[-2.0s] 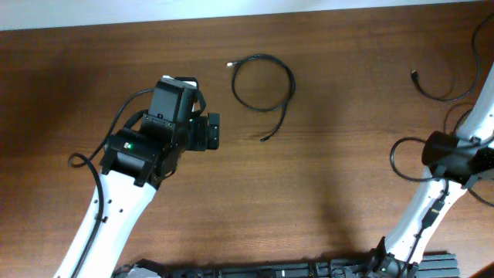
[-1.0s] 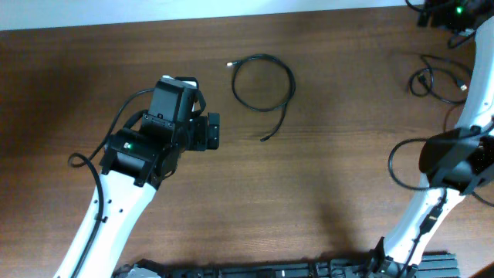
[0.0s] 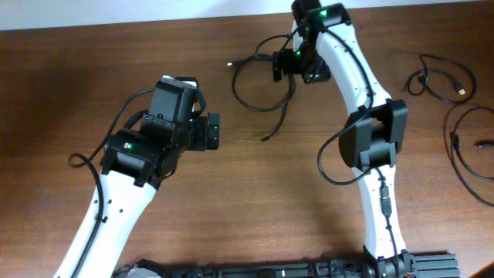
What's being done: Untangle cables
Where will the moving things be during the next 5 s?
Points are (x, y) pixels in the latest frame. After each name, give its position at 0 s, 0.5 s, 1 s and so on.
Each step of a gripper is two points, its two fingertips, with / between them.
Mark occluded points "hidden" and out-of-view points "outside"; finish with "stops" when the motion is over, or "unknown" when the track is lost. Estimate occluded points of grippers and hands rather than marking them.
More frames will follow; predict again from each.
black looped cable: (263, 90) (263, 90) (279, 88) (328, 92) (430, 105) (432, 102) (410, 95) (392, 90) (392, 91) (397, 93) (423, 104)
black USB cable: (441, 79) (441, 79) (441, 79) (451, 84) (477, 96) (482, 100) stops
long black cable: (472, 151) (472, 151) (472, 151) (474, 154) (479, 162) stops
robot's right gripper: (275, 79)/(308, 80) (269, 96)/(290, 98) (282, 95)/(282, 95) (365, 91)/(365, 91) (470, 133)/(470, 133) (425, 66)/(428, 67) (373, 54)/(398, 50) (351, 84)/(371, 82) (359, 88)/(362, 88) (359, 91)/(363, 91) (418, 104)/(420, 104)

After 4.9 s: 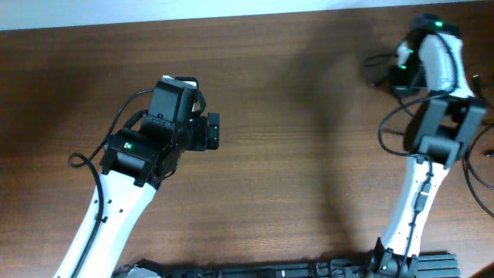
black looped cable: (416, 100) (453, 118) stops
robot's left gripper: (169, 122)/(213, 124) (169, 122)/(213, 124) (169, 122)/(213, 124) (169, 122)/(213, 124) (169, 122)/(213, 124) (169, 122)/(213, 124) (159, 132)/(201, 131) (152, 148)/(191, 150) (142, 159)/(182, 161) (132, 162)/(174, 163) (131, 162)/(174, 163)
robot's right gripper: (399, 96)/(401, 96) (436, 114)/(440, 116) (409, 39)/(446, 45) (315, 56)/(353, 48) stops

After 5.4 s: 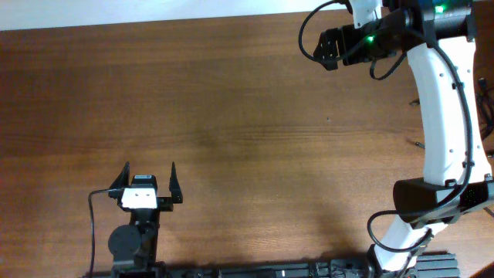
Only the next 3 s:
robot's right gripper: (315, 56)/(353, 48) (315, 56)/(353, 48) (302, 53)/(339, 41) (307, 98)/(344, 79) (322, 140)/(362, 122) (336, 155)/(375, 143) (346, 152)/(386, 148)

